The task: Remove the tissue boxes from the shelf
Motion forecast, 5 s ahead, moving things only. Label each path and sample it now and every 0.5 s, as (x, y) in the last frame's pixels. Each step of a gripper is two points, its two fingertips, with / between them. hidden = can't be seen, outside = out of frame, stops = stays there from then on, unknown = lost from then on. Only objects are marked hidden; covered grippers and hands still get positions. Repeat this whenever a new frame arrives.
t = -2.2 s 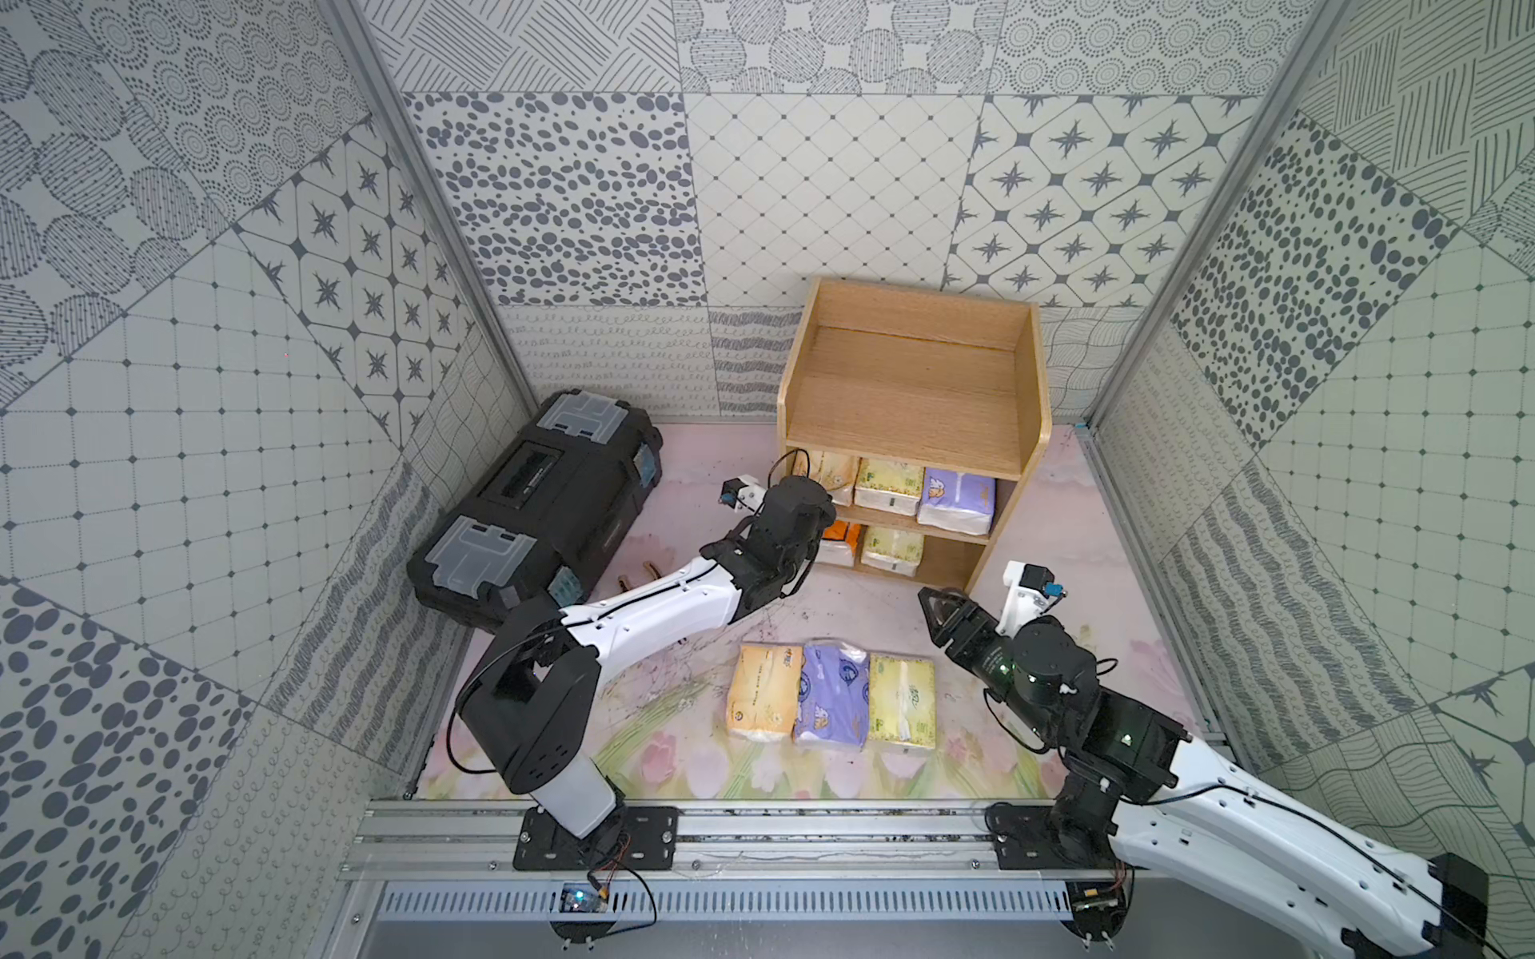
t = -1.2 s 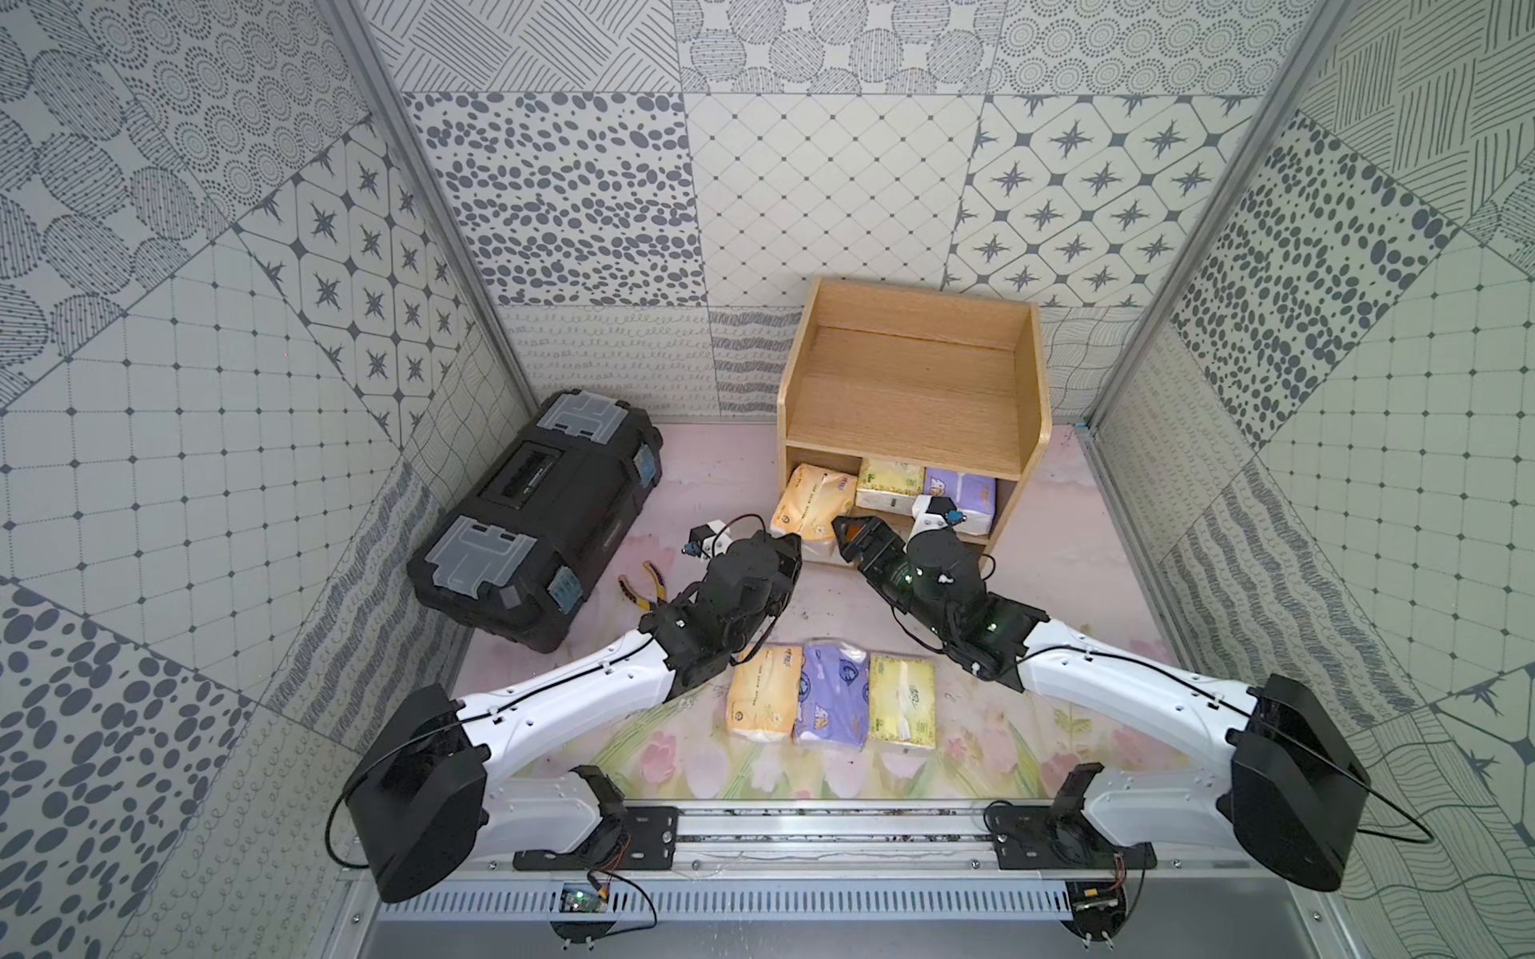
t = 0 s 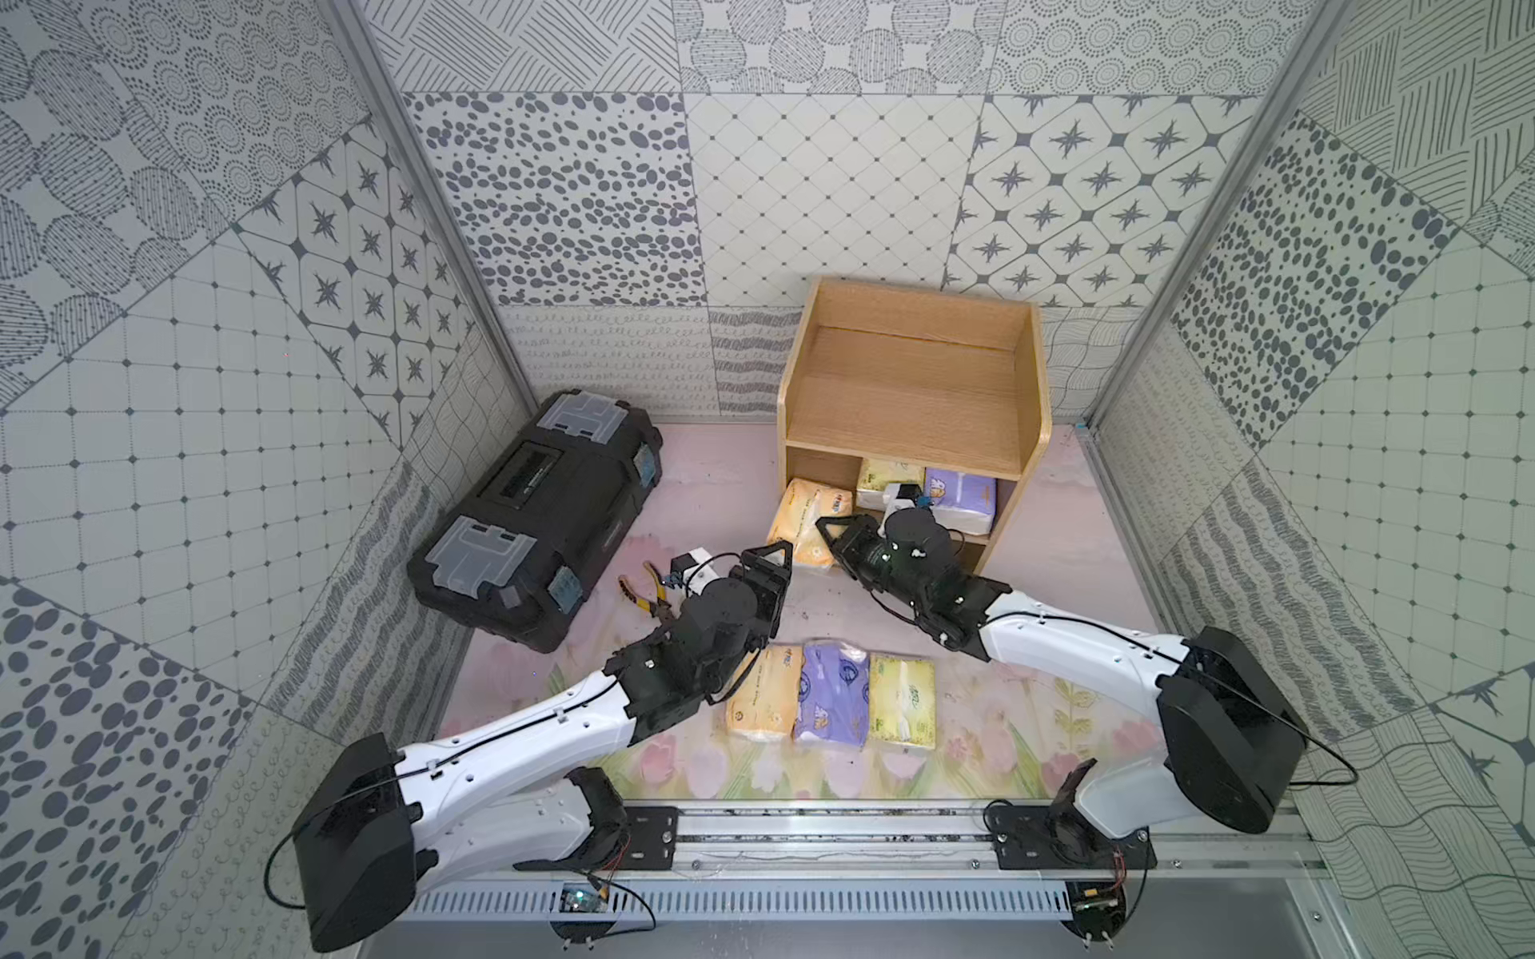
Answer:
peach tissue pack: (808, 523) (792, 590) (731, 653) (686, 680) (686, 689) stops
robot's left gripper: (777, 580)/(788, 543) (698, 604)/(713, 573) (628, 662)/(654, 630) (604, 692)/(629, 655) (603, 693)/(627, 656) (644, 689)/(670, 663) (717, 655)/(739, 638) (820, 569)/(842, 560) (858, 506)/(880, 498) (850, 488)/(872, 479) (863, 480)/(865, 479)
robot's right gripper: (820, 523)/(825, 530) (811, 582)/(819, 588) (743, 657)/(753, 661) (692, 666)/(703, 670) (688, 666)/(728, 674) (762, 644)/(802, 646) (867, 628)/(899, 638) (915, 631)/(947, 642) stops

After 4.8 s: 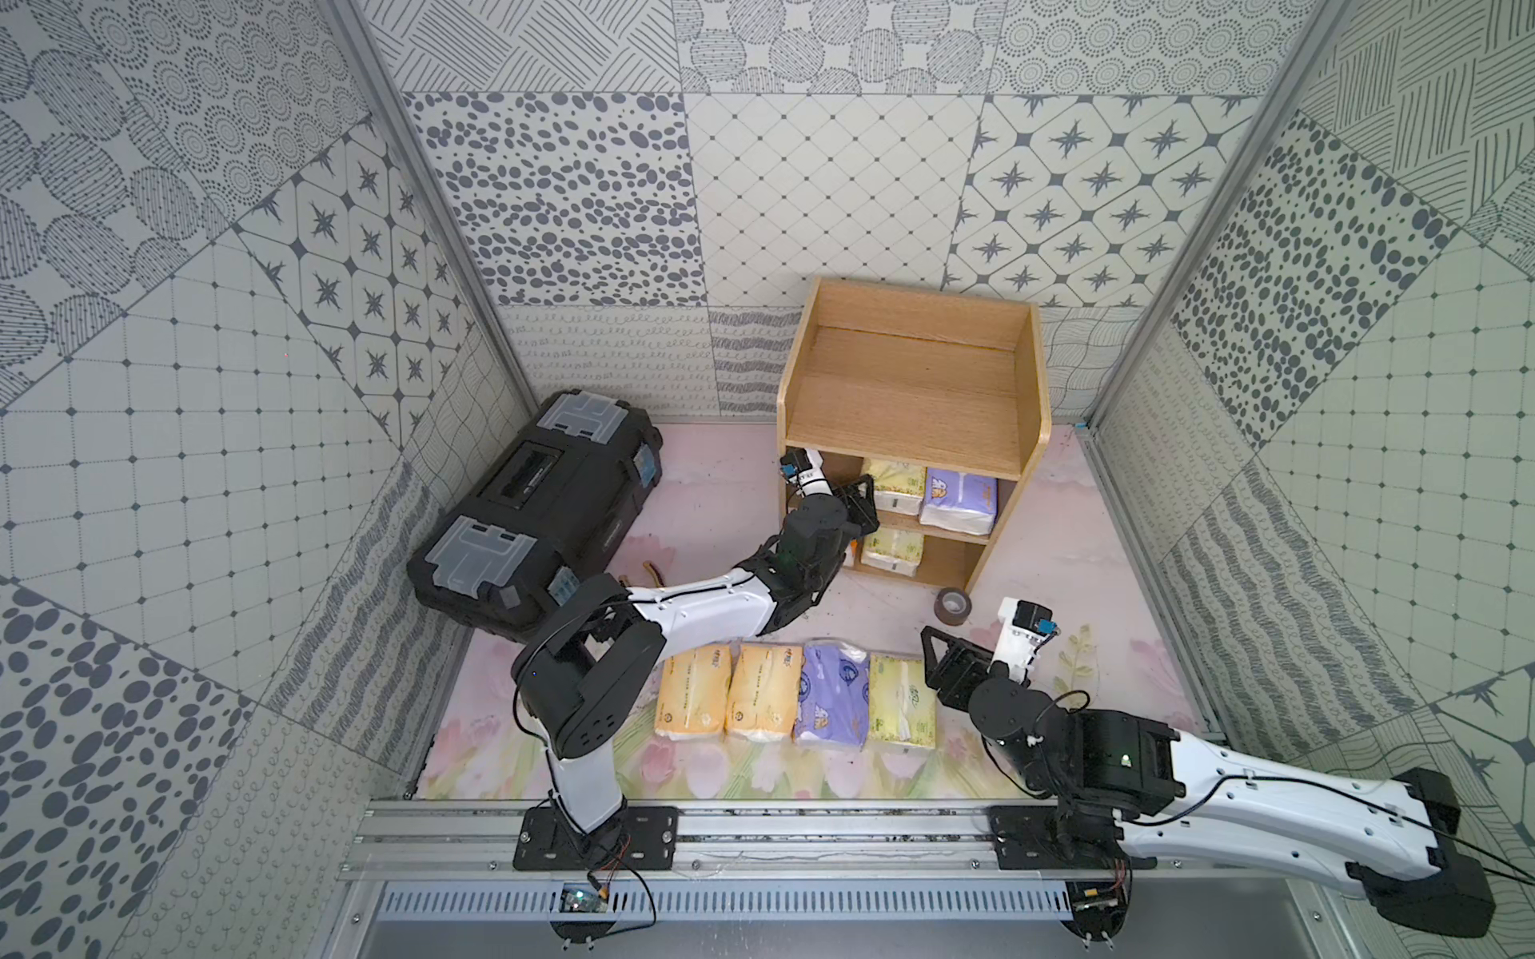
yellow tissue pack: (892, 482) (895, 484) (861, 494) (851, 511) (844, 518) (835, 520) (848, 538) (851, 563) (851, 572) (867, 581) (923, 647)
robot's left gripper: (858, 483)/(869, 478) (862, 482)/(862, 482) (828, 507)/(828, 507) (817, 524)/(817, 524) (810, 533)/(810, 533) (789, 544)/(805, 530) (741, 571)/(767, 551) (791, 599)/(811, 582) (831, 591)/(840, 580) (851, 593)/(856, 587) (889, 676)/(901, 673)
robot's right gripper: (927, 629)/(957, 640) (928, 625)/(959, 638) (905, 585)/(934, 610) (875, 541)/(901, 571) (857, 520)/(872, 543) (846, 524)/(853, 535) (865, 544)/(873, 552) (867, 573)/(874, 579) (867, 580)/(873, 588) (894, 579)/(919, 595) (953, 577)/(991, 591)

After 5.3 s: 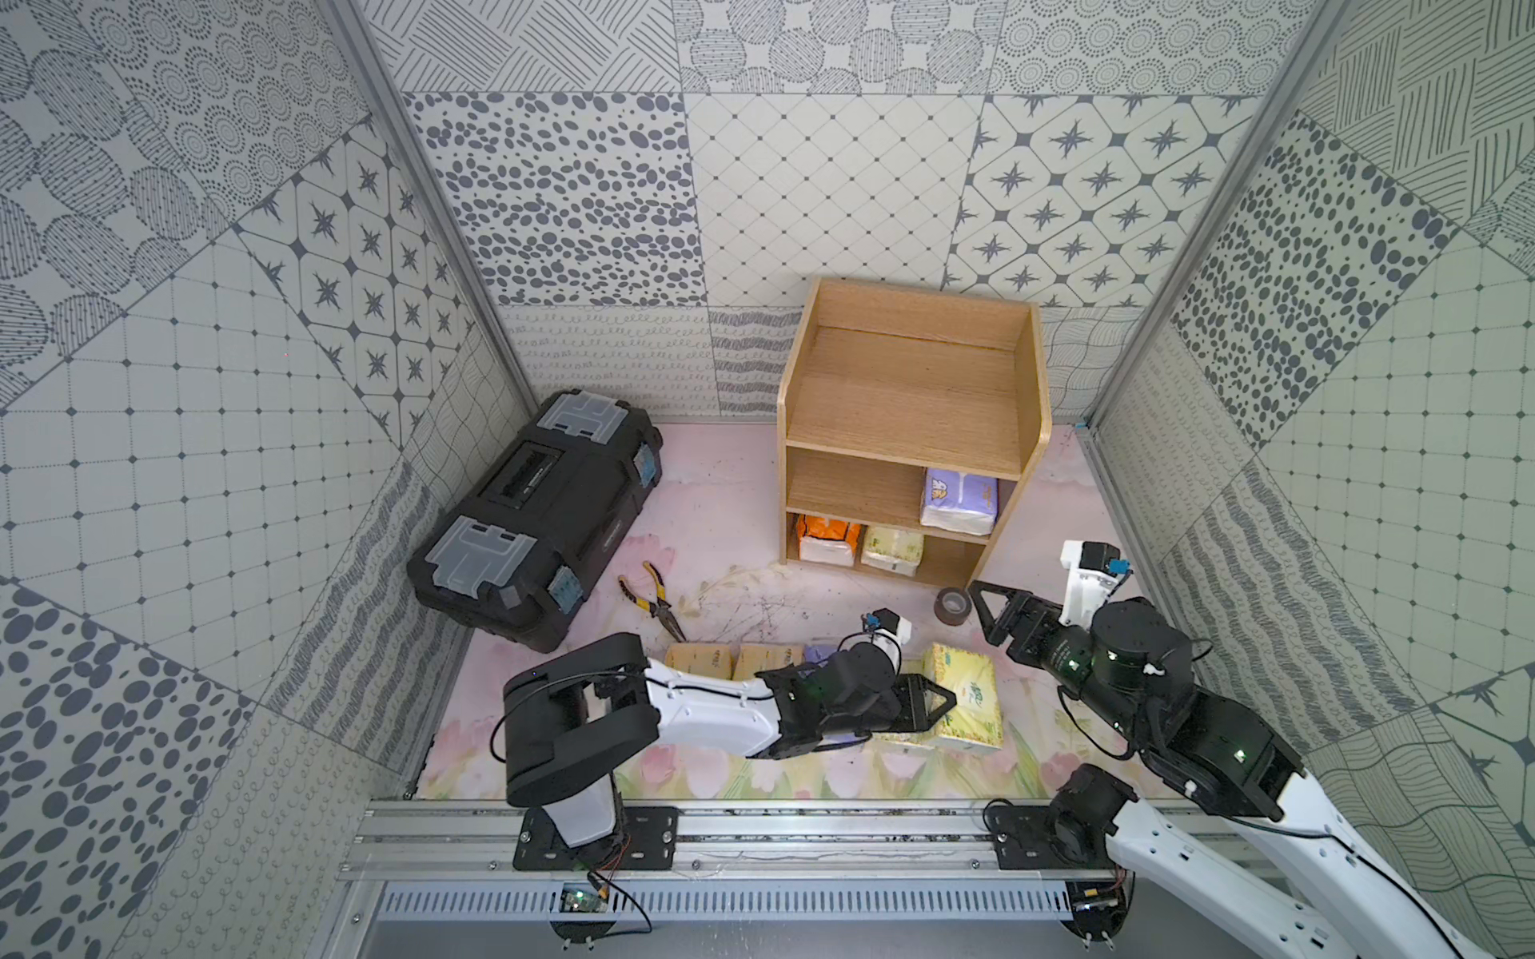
purple tissue pack: (959, 499) (959, 499) (959, 499) (959, 499) (959, 499) (959, 499) (961, 497) (947, 503) (926, 517) (911, 530) (909, 536)
robot's left gripper: (942, 700)/(957, 700) (973, 710)/(990, 711) (947, 692)/(989, 697) (907, 644)/(938, 644) (886, 561)/(916, 555) (911, 511)/(936, 503) (927, 497)/(936, 495) (918, 499)/(918, 499) (884, 528)/(884, 528) (875, 548)/(875, 548) (862, 554)/(879, 543)
robot's right gripper: (974, 584)/(1011, 597) (998, 582)/(1033, 595) (995, 592)/(1031, 607) (969, 617)/(1003, 635) (961, 636)/(989, 658) (961, 635)/(988, 656) (961, 635)/(987, 656) (959, 622)/(989, 646) (944, 566)/(964, 599) (928, 546)/(937, 575) (928, 553)/(933, 566)

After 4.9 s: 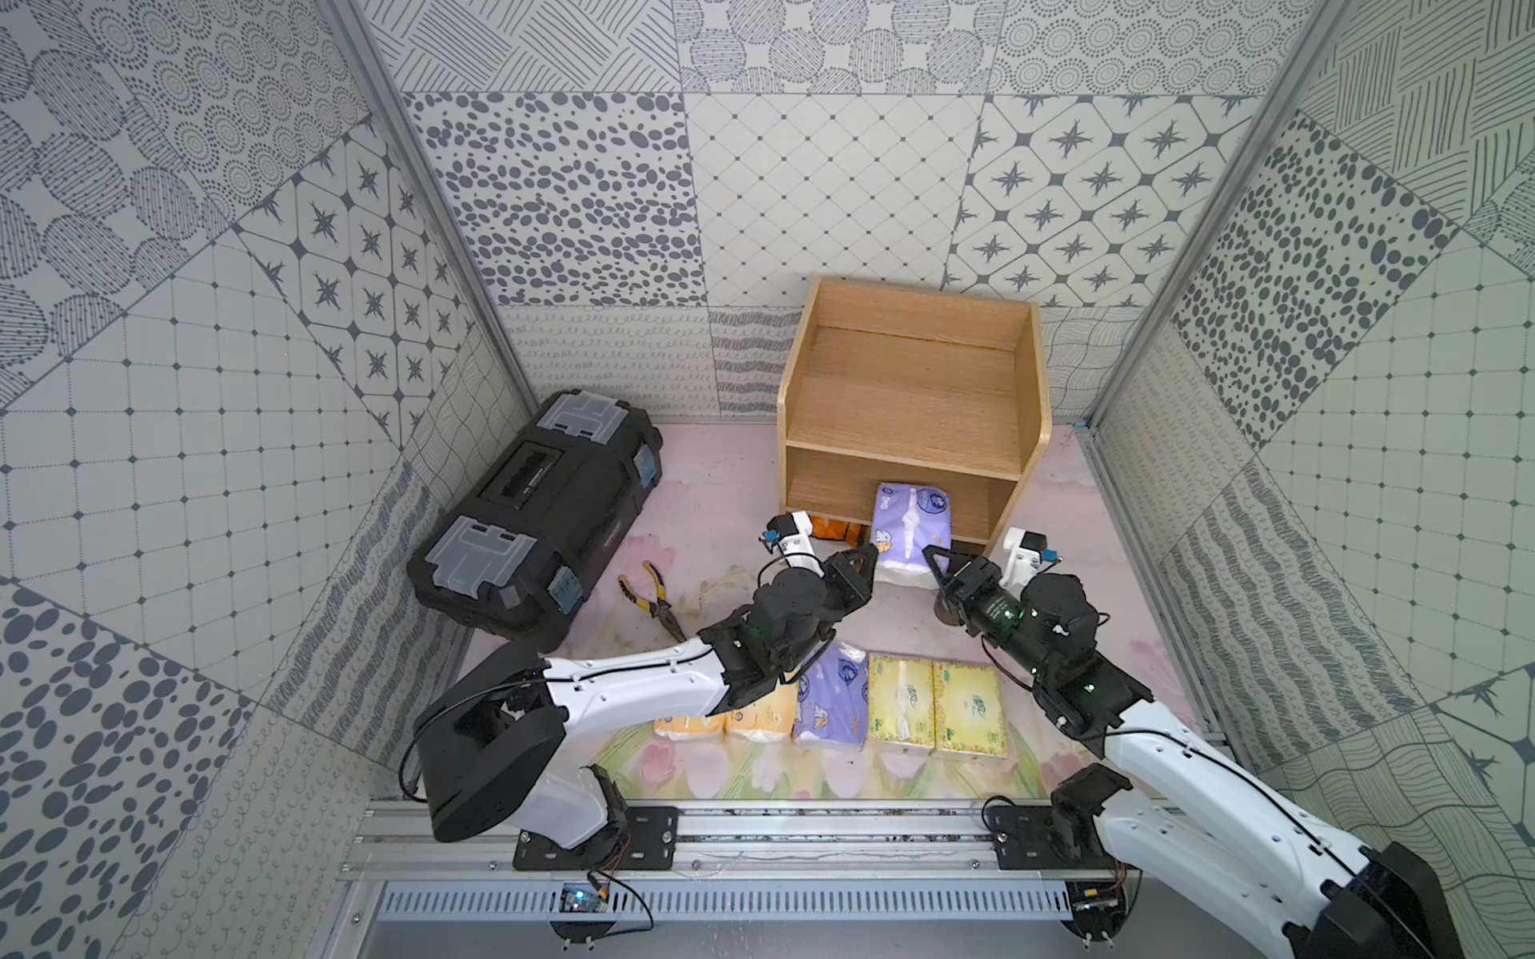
purple tissue pack: (909, 532) (880, 559) (792, 604) (735, 573) (723, 579) stops
robot's left gripper: (870, 551)/(876, 547) (803, 567)/(829, 550) (686, 592)/(713, 572) (651, 625)/(682, 604) (647, 636)/(679, 615) (651, 647)/(683, 624) (670, 656)/(701, 631) stops
robot's right gripper: (928, 550)/(933, 564) (905, 584)/(911, 592) (813, 618)/(824, 622) (747, 579)/(758, 588) (730, 586)/(746, 600) (746, 583)/(779, 605) (839, 585)/(862, 606) (839, 556)/(861, 578) (832, 539)/(854, 563) (836, 533)/(853, 554) (841, 545)/(842, 547)

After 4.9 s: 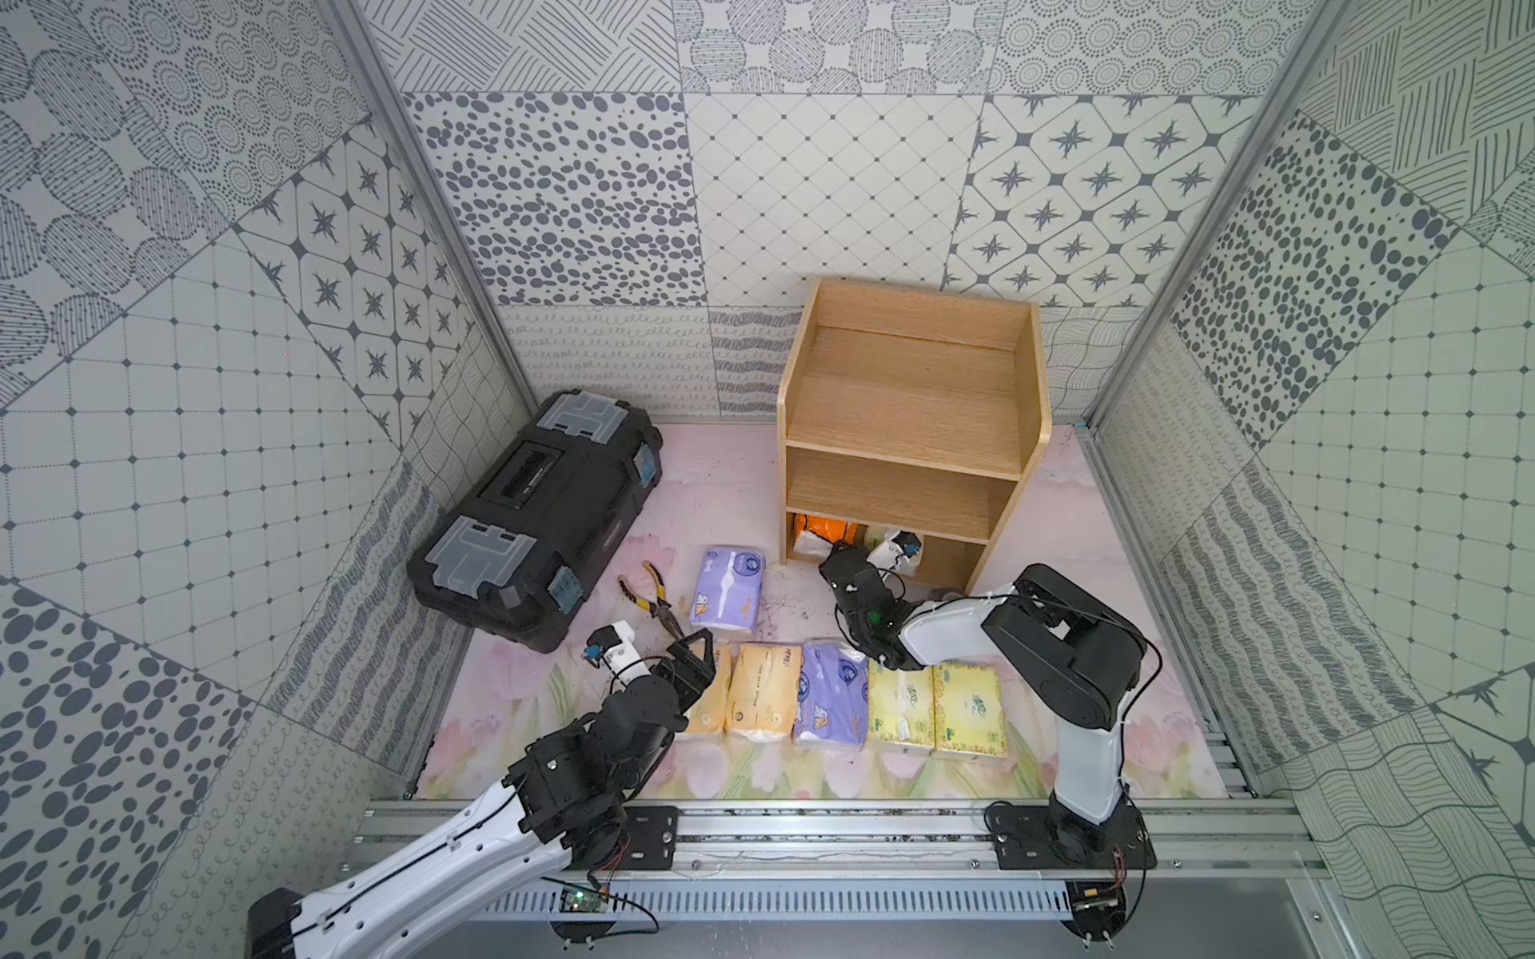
bright orange tissue pack: (825, 535) (828, 542) (831, 550) (835, 553) (837, 554) (836, 553) (843, 562) (833, 579) (816, 594) (792, 597) (715, 619)
robot's left gripper: (680, 658)/(706, 632) (695, 652)/(722, 625) (740, 615)/(767, 580) (789, 591)/(807, 550) (813, 576)/(820, 545) (819, 557)/(821, 549) (823, 569)/(825, 561) (809, 603)/(811, 596) (789, 620)/(791, 613) (740, 631)/(750, 597) (625, 617)/(656, 592)
robot's right gripper: (840, 542)/(845, 547) (845, 560)/(845, 560) (852, 571)/(852, 571) (858, 571)/(858, 571) (855, 570)/(855, 570) (857, 553)/(871, 578) (867, 556)/(892, 589) (845, 559)/(860, 589) (824, 572)/(829, 590) (815, 567)/(819, 577) (725, 584)/(735, 592)

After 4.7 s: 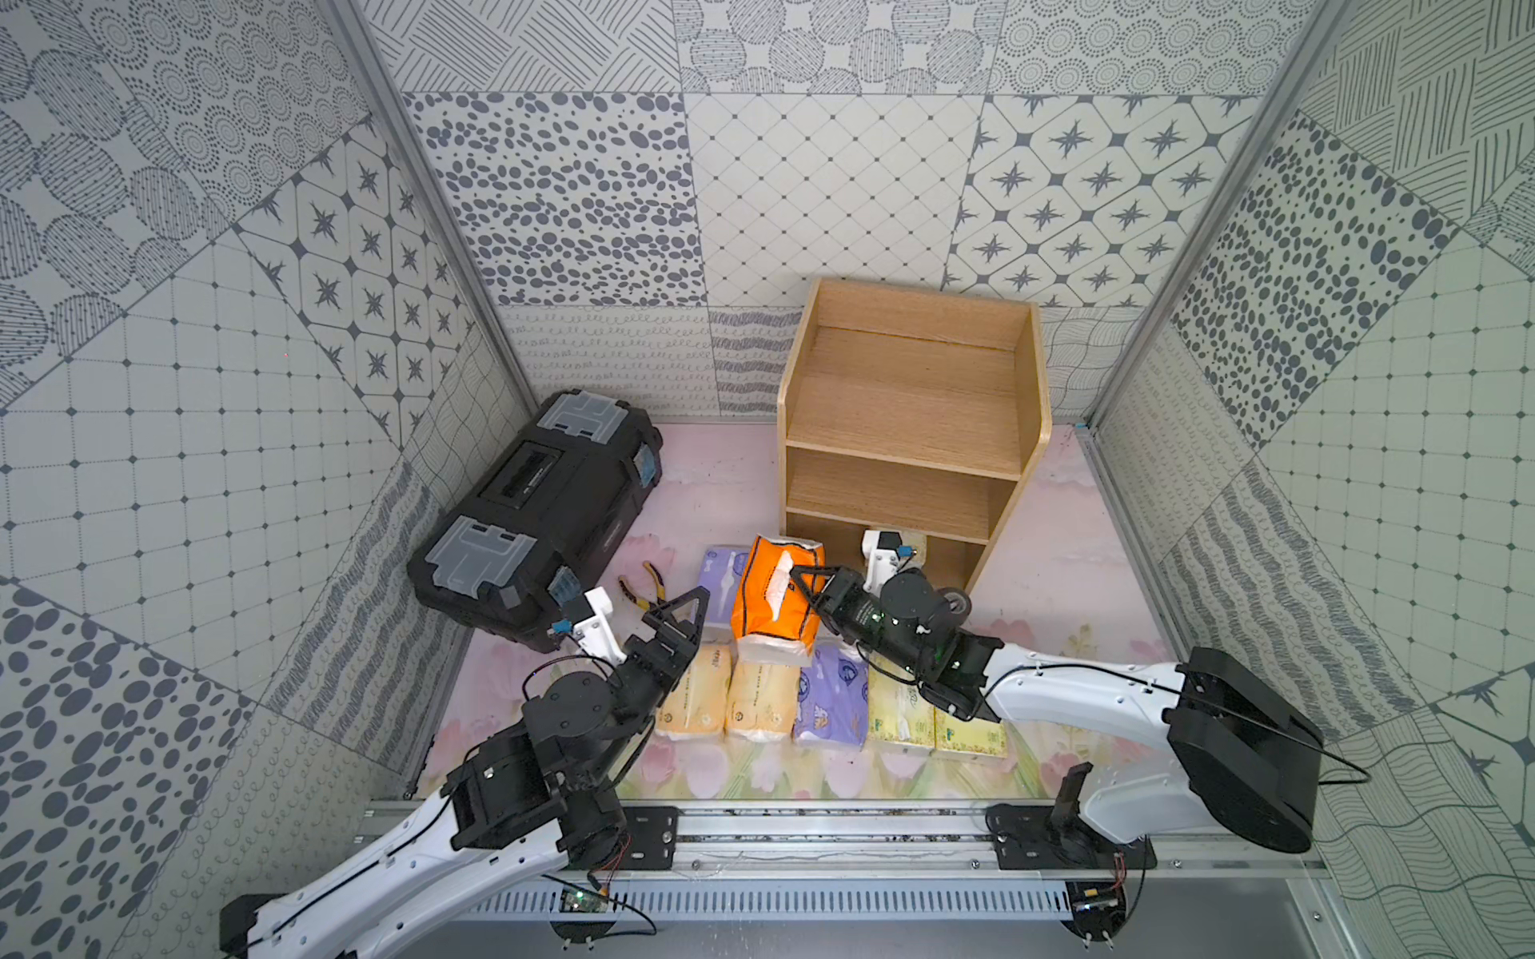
bright orange tissue pack: (779, 597) (662, 639) (600, 686) (611, 695) stops
robot's left gripper: (684, 619)/(703, 589) (591, 621)/(629, 598) (566, 636)/(610, 615) (568, 643)/(614, 621) (592, 645)/(640, 626) (673, 649)/(719, 633) (711, 648)/(753, 630) (714, 655)/(751, 632) (716, 654)/(751, 630) (717, 655)/(752, 630) (747, 635)/(785, 608)
robot's right gripper: (791, 571)/(798, 580) (666, 610)/(680, 616) (607, 650)/(627, 655) (604, 658)/(647, 662) (671, 631)/(713, 632) (828, 596)/(854, 611) (883, 569)/(899, 591) (894, 562)/(906, 583) (896, 551)/(906, 570) stops

